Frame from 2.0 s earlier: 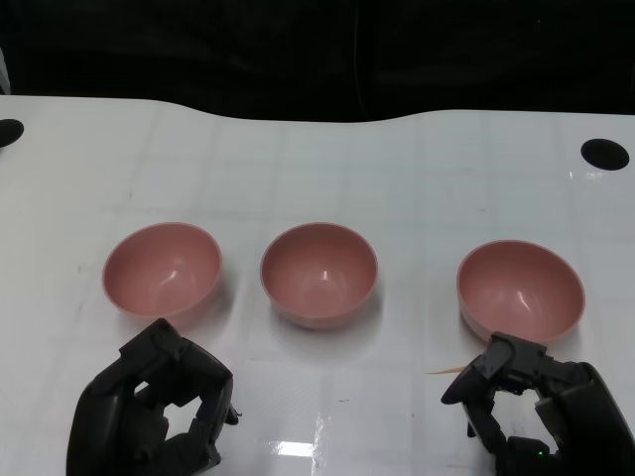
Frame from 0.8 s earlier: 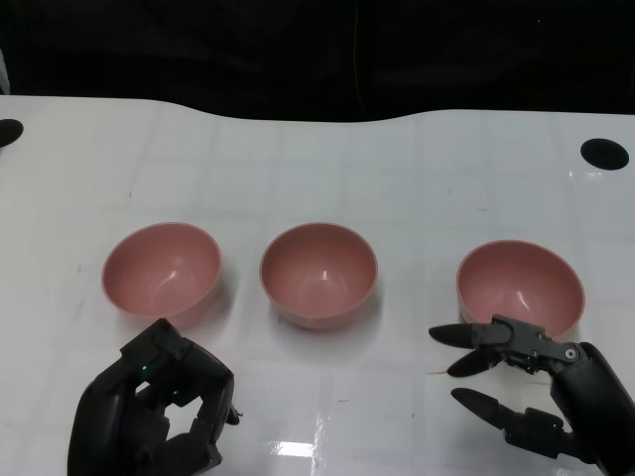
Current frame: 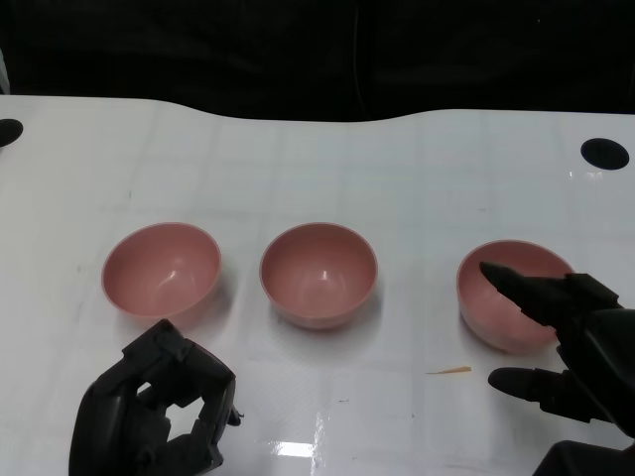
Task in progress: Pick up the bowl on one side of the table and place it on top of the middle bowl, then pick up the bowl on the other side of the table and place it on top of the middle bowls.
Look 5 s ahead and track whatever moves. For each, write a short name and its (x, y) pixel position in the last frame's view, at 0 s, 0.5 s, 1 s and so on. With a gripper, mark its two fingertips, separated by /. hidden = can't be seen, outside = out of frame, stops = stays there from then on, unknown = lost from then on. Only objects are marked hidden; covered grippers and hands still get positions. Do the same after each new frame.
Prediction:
pink bowl: (520, 296) (520, 296) (517, 284) (490, 270) (416, 203) (324, 217) (323, 237) (316, 263) (309, 267) stops
left gripper: (230, 380)/(232, 376) (235, 378)/(237, 374) (237, 378)/(239, 373) (236, 378)/(238, 373) (242, 376)/(244, 371) (249, 383)/(249, 381) (256, 384)/(256, 381) (261, 385)/(261, 381) stops
right gripper: (488, 379)/(480, 264) (495, 377)/(475, 275) (492, 345)/(479, 290) (471, 329)/(463, 285) (404, 274)/(399, 232) (337, 282)/(316, 237) (342, 300)/(313, 269) (334, 325)/(301, 275) (324, 321)/(280, 257) (335, 327)/(290, 250) (345, 353)/(298, 273)

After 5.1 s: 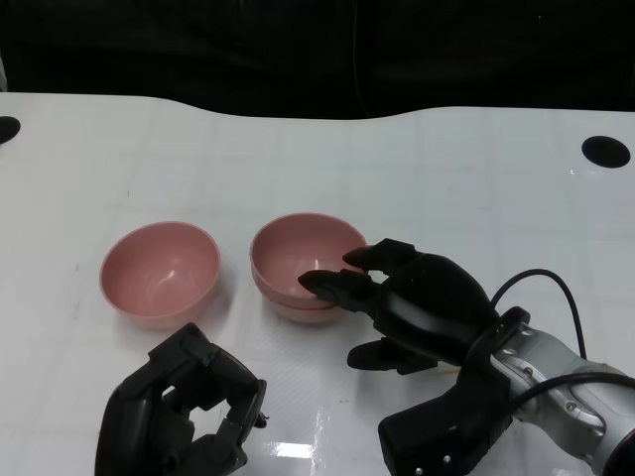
pink bowl: (162, 275) (162, 275) (162, 275) (162, 275) (162, 275) (162, 275) (162, 275) (162, 275) (162, 275) (157, 276) (157, 244)
left gripper: (263, 383)/(259, 382) (262, 383)/(258, 382) (259, 382)/(256, 381) (256, 374)/(251, 369) (249, 370)/(241, 333) (240, 379)/(224, 285) (241, 381)/(213, 271) (218, 359)/(200, 250) (193, 342)/(188, 242) (188, 345)/(188, 278) (195, 304)/(198, 262)
right gripper: (347, 359)/(299, 279) (342, 357)/(302, 263) (354, 361)/(322, 261) (396, 370)/(369, 297) (439, 381)/(411, 351) (468, 398)/(445, 392) (479, 405)/(458, 401) (480, 409)/(460, 408) stops

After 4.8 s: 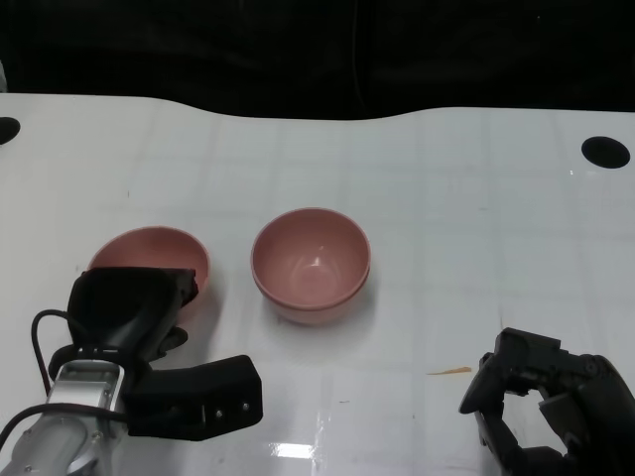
pink bowl: (149, 279) (169, 192) (253, 170) (296, 211) (310, 249) (302, 248) stops
left gripper: (188, 334)/(193, 290) (207, 260)/(205, 220) (267, 248)/(272, 204) (295, 284)/(312, 236) (285, 326)/(324, 273) (295, 338)/(339, 232) (306, 335)/(329, 197) (295, 343)/(300, 244) (250, 359)/(247, 323) (228, 365)/(226, 358) (236, 371)/(235, 364)

